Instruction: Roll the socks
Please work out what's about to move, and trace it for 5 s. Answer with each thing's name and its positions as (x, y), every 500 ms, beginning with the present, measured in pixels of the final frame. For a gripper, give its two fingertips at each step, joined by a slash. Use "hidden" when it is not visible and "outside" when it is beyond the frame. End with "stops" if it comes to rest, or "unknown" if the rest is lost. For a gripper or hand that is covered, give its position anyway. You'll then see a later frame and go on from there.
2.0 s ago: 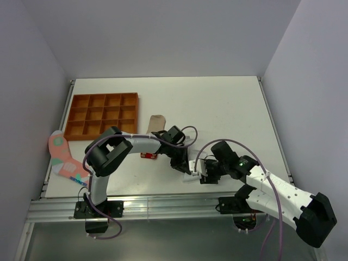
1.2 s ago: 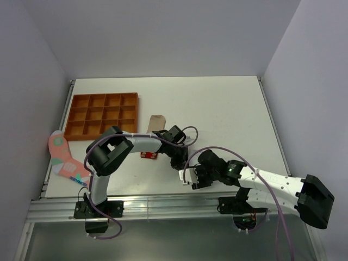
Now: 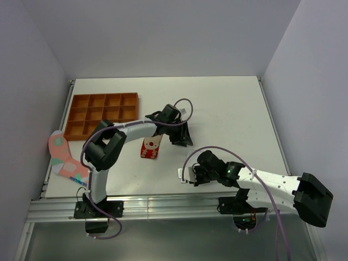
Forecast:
white sock: (190, 160) (190, 160) (189, 160) (187, 159) stops
robot's left gripper: (186, 146)/(192, 144) (186, 149)/(192, 149) (190, 155)/(191, 155) (180, 148)/(180, 148) (177, 146)/(177, 146) (172, 148)/(172, 148) (168, 147)/(170, 147) (164, 152)/(168, 151) (177, 155)/(181, 157) (181, 159)/(185, 162) (184, 161)/(186, 163)
robot's right gripper: (193, 176)/(193, 174) (193, 176)/(193, 174) (193, 176)/(192, 174) (193, 171)/(193, 169) (192, 167)/(191, 165) (189, 166)/(189, 165) stops

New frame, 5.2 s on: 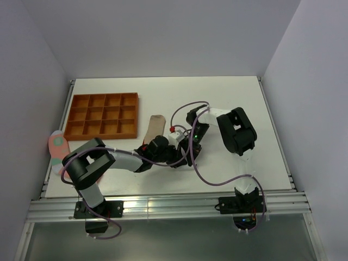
white sock: (186, 157) (192, 156) (200, 154) (203, 154) (201, 154) (199, 157) (196, 159) (195, 160) (194, 160) (192, 159) (191, 157)
robot's left gripper: (186, 162)/(186, 162) (191, 160)/(191, 160) (197, 158)/(197, 158) (201, 159)/(201, 159) (199, 160)/(199, 160) (198, 162)/(198, 162) (196, 166)/(196, 166) (195, 167)/(195, 167) (194, 167)/(195, 167) (187, 162)/(189, 161) (184, 159)/(185, 159)
robot's right gripper: (189, 166)/(190, 165) (193, 163)/(196, 158) (202, 151)/(207, 145) (214, 142)/(219, 138) (217, 150)/(220, 143) (209, 166)/(209, 155) (204, 169)/(203, 159) (202, 173)/(200, 163) (200, 171)/(200, 167) (198, 169)/(197, 165) (199, 164)/(199, 161)

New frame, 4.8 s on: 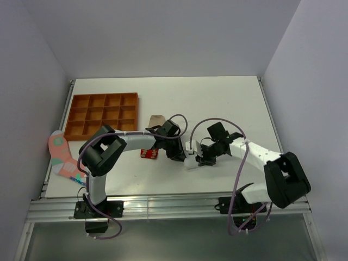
white sock: (191, 158) (192, 157) (194, 156) (196, 156) (198, 156) (199, 156) (200, 157) (203, 157) (206, 158) stops
robot's left gripper: (184, 160)/(186, 159) (183, 159)/(184, 158) (176, 159)/(180, 158) (184, 154)/(190, 158) (188, 156)/(193, 162) (190, 158)/(195, 163) (195, 162)/(196, 163) (197, 164)/(199, 165) (200, 164)/(202, 165) (201, 167)/(203, 167) (199, 170)/(200, 170)
robot's right gripper: (199, 165)/(198, 161) (199, 162)/(198, 160) (199, 163)/(199, 161) (200, 162)/(200, 161) (200, 162)/(200, 161) (200, 162)/(200, 161) (202, 163)/(202, 162) (203, 164)/(205, 159) (207, 159)/(211, 152) (214, 151)/(219, 143) (218, 160)/(222, 149)

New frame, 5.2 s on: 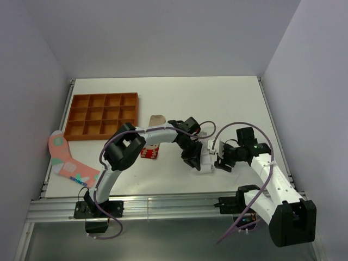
robot's left gripper: (197, 170)/(199, 170) (197, 171)/(199, 171) (197, 171)/(199, 171) (197, 171)/(199, 171) (198, 167)/(200, 166) (199, 159)/(201, 158) (193, 153)/(199, 153) (201, 148)/(206, 152) (200, 150)/(204, 155) (200, 153)/(204, 157) (203, 155)/(203, 155)
robot's right gripper: (216, 167)/(217, 154) (211, 177)/(209, 164) (208, 178)/(206, 165) (206, 172)/(206, 166) (207, 166)/(207, 163) (207, 160)/(207, 158) stops

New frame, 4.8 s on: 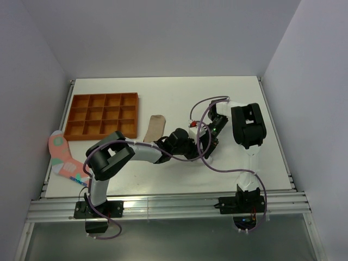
white sock: (205, 157) (206, 157) (208, 158) (207, 160) (207, 161) (205, 163) (204, 164) (203, 164) (202, 164) (200, 162) (198, 161)
robot's left gripper: (202, 155)/(203, 156) (204, 155)/(204, 155) (207, 156)/(207, 156) (205, 157)/(205, 157) (206, 158)/(206, 158) (204, 161)/(204, 161) (203, 164)/(203, 164) (202, 164)/(202, 164) (201, 165)/(201, 165) (198, 163)/(202, 161) (191, 156)/(196, 154)
robot's right gripper: (205, 158)/(206, 157) (205, 155)/(207, 151) (215, 148)/(218, 142) (220, 148)/(225, 143) (223, 153)/(226, 146) (215, 166)/(216, 156) (210, 172)/(209, 162) (208, 173)/(206, 163) (206, 171)/(206, 166) (205, 170)/(204, 165) (203, 168)/(202, 163)

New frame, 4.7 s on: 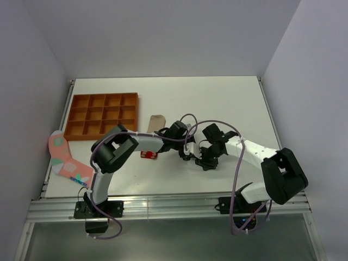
white sock: (200, 162) (197, 160) (196, 160) (195, 158) (196, 155) stops
robot's left gripper: (198, 160)/(202, 158) (184, 152)/(190, 150) (176, 152)/(183, 149) (183, 164)/(189, 160) (191, 162)/(196, 157) (192, 164)/(196, 159) (193, 165)/(197, 160) (194, 162)/(198, 157) stops
robot's right gripper: (204, 169)/(204, 164) (202, 167)/(202, 162) (201, 166)/(201, 162) (200, 166)/(200, 163) (201, 165)/(202, 162) stops

